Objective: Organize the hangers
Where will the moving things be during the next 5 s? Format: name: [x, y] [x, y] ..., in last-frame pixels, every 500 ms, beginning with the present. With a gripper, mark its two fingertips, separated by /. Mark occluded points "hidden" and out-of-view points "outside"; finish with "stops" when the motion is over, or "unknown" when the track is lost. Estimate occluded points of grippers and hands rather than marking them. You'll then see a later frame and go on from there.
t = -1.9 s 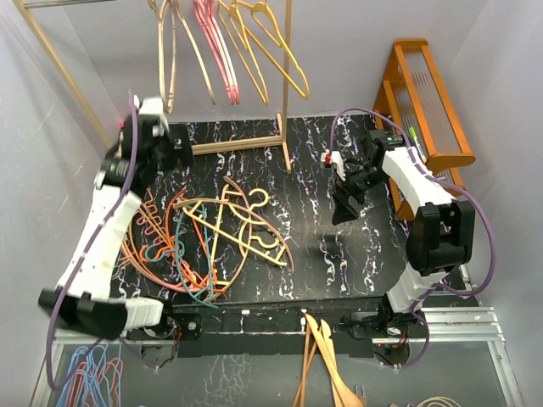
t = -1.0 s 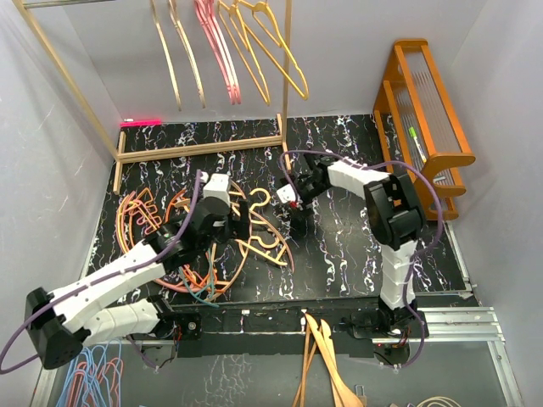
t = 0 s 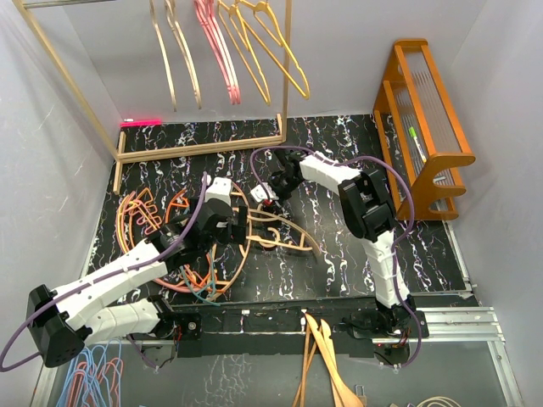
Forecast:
beige plastic hanger: [259, 226] [258, 214] [283, 215] [286, 215] [263, 216] [240, 217] [229, 216] [234, 214] stops
beige plastic hanger: [235, 236] [236, 235] [240, 231] [241, 231] [240, 231] [239, 232] [240, 233] [244, 234] stops
left gripper: [242, 244]/[225, 242] [265, 249]/[247, 235] [330, 270]/[305, 221] [336, 284]/[327, 224] [304, 283]/[292, 243] [273, 282]/[257, 262] [249, 273]/[232, 266] [234, 253]/[219, 251] [231, 227]/[216, 227] [221, 231]/[208, 231] [214, 237]/[202, 237]
right gripper: [270, 215]/[266, 211] [286, 196]/[282, 191] [315, 201]/[310, 197] [322, 201]/[317, 197] [317, 190]/[314, 177] [312, 179]/[311, 157] [311, 176]/[312, 149] [314, 185]/[318, 156] [320, 197]/[325, 170] [302, 210]/[290, 170] [288, 222]/[270, 190]

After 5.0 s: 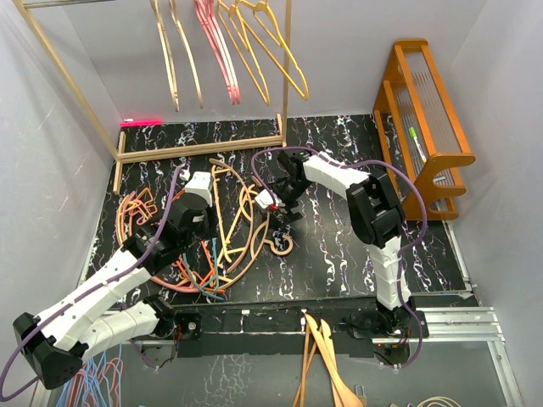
beige plastic hanger: [238, 212] [238, 212] [236, 212] [235, 201] [237, 196] [240, 194] [238, 180] [235, 162] [195, 160] [178, 160] [172, 135]
left gripper: [214, 237]/[202, 237] [224, 238]/[208, 237] [227, 238]/[210, 237] [231, 237]/[213, 233] [239, 231]/[223, 223] [249, 225]/[235, 213] [247, 225]/[237, 215] [241, 227]/[235, 221] [219, 218]/[213, 218] [210, 199]/[204, 204] [193, 170]/[188, 176]
right gripper: [288, 222]/[270, 190] [287, 218]/[270, 186] [279, 207]/[271, 194] [273, 194]/[268, 187] [274, 187]/[270, 181] [277, 182]/[272, 176] [279, 180]/[274, 174] [280, 180]/[275, 172] [291, 163]/[284, 125] [322, 177]/[318, 141] [330, 183]/[327, 148]

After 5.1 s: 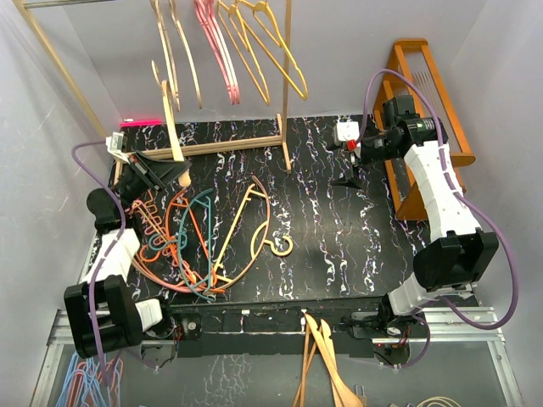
beige plastic hanger: [171, 129] [156, 88] [124, 67] [124, 55] [122, 47] [130, 48] [158, 51] [166, 51] stops
left gripper: [189, 165]/[184, 170] [179, 123]/[174, 129] [157, 95]/[153, 100] [155, 81]/[151, 87] [153, 71]/[149, 77] [157, 72]/[146, 74] [174, 91]/[132, 73] [205, 184]/[175, 156] [216, 217]/[198, 186] [216, 217]/[200, 187] [220, 222]/[208, 192]
right gripper: [331, 183]/[327, 148] [333, 192]/[331, 158] [333, 197]/[330, 164] [333, 196]/[331, 163] [332, 196]/[331, 164] [330, 195]/[331, 163] [327, 192]/[329, 162] [307, 225]/[298, 190] [293, 256]/[280, 225] [287, 258]/[280, 245] [291, 252]/[286, 245]

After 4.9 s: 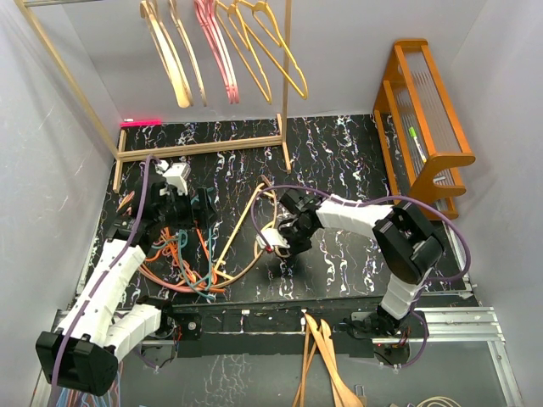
beige plastic hanger: [165, 51] [165, 51] [165, 51] [165, 51] [165, 51] [165, 51] [165, 50] [161, 46] [158, 44] [154, 44] [151, 44]
beige plastic hanger: [251, 235] [283, 223] [298, 211] [300, 209] [298, 204] [284, 190] [236, 159] [193, 129] [161, 114] [148, 126] [135, 138]
left gripper: [216, 217]/[204, 188] [242, 251]/[235, 215] [260, 267]/[248, 218] [272, 260]/[261, 213] [269, 227]/[265, 221] [265, 214]/[260, 209] [230, 203]/[223, 202] [203, 180]/[195, 181] [180, 167]/[173, 169] [167, 171]/[159, 173] [153, 175]/[146, 177]
right gripper: [288, 255]/[283, 248] [314, 234]/[310, 227] [325, 216]/[320, 209] [326, 212]/[322, 205] [325, 208]/[321, 197] [324, 193]/[321, 165] [323, 154]/[327, 119] [321, 161]/[324, 128] [315, 160]/[318, 129] [302, 142]/[308, 114] [290, 125]/[298, 99]

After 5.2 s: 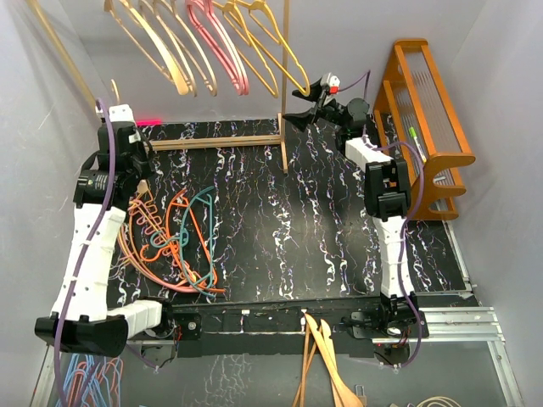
beige plastic hanger: [149, 44] [150, 43] [142, 48] [143, 53] [144, 57] [142, 59] [140, 58] [138, 57] [150, 53] [188, 56] [217, 65]
beige plastic hanger: [129, 144] [122, 108] [123, 90] [116, 76] [110, 74] [113, 74] [112, 63] [114, 53] [139, 54] [178, 59] [207, 66]
wooden clothes rack: [181, 81] [181, 81] [177, 83] [184, 87] [190, 89] stops
slim beige hanger: [169, 44] [169, 44] [161, 50] [167, 55] [168, 57] [160, 59] [160, 59] [163, 58] [166, 56] [195, 58] [223, 65]
slim beige hanger: [190, 45] [190, 45] [178, 50] [184, 55] [189, 59] [186, 61] [182, 60] [178, 59] [181, 57] [205, 58] [230, 65]
pink plastic hangers: [219, 44] [219, 44] [207, 51] [217, 57] [224, 60] [222, 62] [222, 62] [221, 61] [223, 59] [222, 59] [243, 64]
yellow hanger: [248, 46] [248, 46] [236, 54] [246, 63] [252, 67] [252, 67] [251, 67] [250, 67] [253, 65] [253, 65] [257, 68]
yellow hanger: [273, 45] [273, 45] [263, 56] [274, 64] [281, 68] [280, 69] [280, 69] [280, 69] [281, 65] [282, 67] [286, 69]
left gripper: [147, 176]/[139, 179] [141, 147]/[132, 149] [139, 132]/[131, 135] [130, 119]/[121, 122] [121, 119]/[112, 122] [118, 127]/[110, 131] [117, 113]/[109, 117] [120, 91]/[112, 95] [144, 87]/[138, 96] [174, 89]/[169, 99] [196, 130]/[178, 130]
right gripper: [283, 116]/[293, 92] [274, 122]/[282, 101] [272, 120]/[276, 111] [280, 129]/[284, 122] [286, 133]/[289, 128] [287, 134]/[289, 128] [287, 135]/[289, 129] [287, 135]/[289, 129] [288, 135]/[291, 128] [288, 135]/[291, 128] [294, 148]/[291, 126]

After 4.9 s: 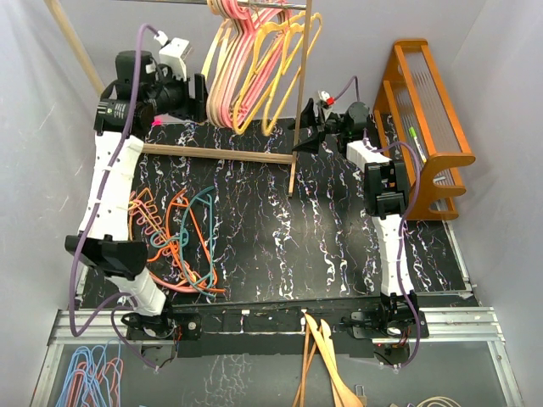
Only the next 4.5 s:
beige plastic hanger: [221, 66] [197, 59] [219, 63] [221, 63] [211, 61] [224, 63] [213, 63] stops
beige plastic hanger: [211, 68] [189, 61] [209, 64] [213, 64] [203, 63] [217, 64] [205, 64] stops
teal plastic hanger: [193, 240] [193, 240] [193, 240] [193, 240] [193, 240] [190, 242] [190, 242] [192, 240] [210, 222] [222, 209]
slim beige hanger: [228, 66] [204, 59] [226, 62] [228, 62] [218, 61] [231, 62] [220, 62] stops
slim beige hanger: [235, 66] [211, 59] [233, 61] [234, 61] [224, 61] [236, 61] [225, 61] [232, 61] stops
pink plastic hangers: [249, 66] [222, 58] [243, 60] [242, 60] [232, 60] [244, 60] [233, 60] [242, 60] stops
yellow hanger: [260, 71] [245, 57] [265, 66] [256, 66] [252, 66] [258, 66] [251, 65] [261, 66] stops
yellow hanger: [290, 71] [270, 58] [288, 66] [286, 65] [277, 67] [281, 63] [271, 63] [289, 67] stops
left gripper: [202, 119]/[185, 117] [172, 176]/[151, 180] [197, 211]/[178, 227] [202, 228]/[180, 247] [196, 241]/[178, 271] [185, 237]/[167, 263] [188, 245]/[161, 277] [184, 253]/[173, 267] [198, 237]/[188, 244] [206, 227]/[198, 229]
right gripper: [294, 149]/[288, 126] [295, 142]/[299, 125] [304, 144]/[317, 125] [293, 182]/[304, 160] [266, 205]/[268, 177] [260, 205]/[262, 178] [261, 215]/[264, 189] stops

